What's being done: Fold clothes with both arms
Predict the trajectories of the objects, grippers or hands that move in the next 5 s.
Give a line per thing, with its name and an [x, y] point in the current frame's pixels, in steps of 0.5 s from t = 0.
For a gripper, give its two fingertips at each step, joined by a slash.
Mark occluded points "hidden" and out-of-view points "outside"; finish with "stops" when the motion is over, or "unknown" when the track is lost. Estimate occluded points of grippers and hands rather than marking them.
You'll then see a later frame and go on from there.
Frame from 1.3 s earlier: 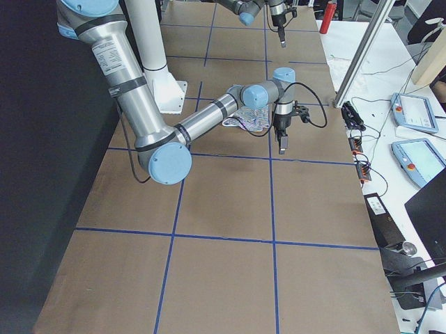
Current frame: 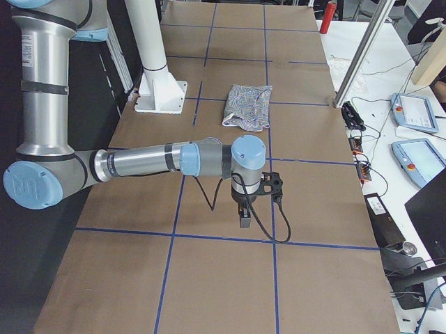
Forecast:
robot's left gripper: outside outside outside stops
robot's right gripper: [242, 200]/[244, 224] [238, 205]/[239, 229] [238, 212]/[239, 236] [243, 217]/[244, 242] [247, 208]/[247, 233] [246, 209]/[246, 233] [245, 210]/[245, 234] [244, 211]/[243, 235] [243, 211]/[243, 235] stops

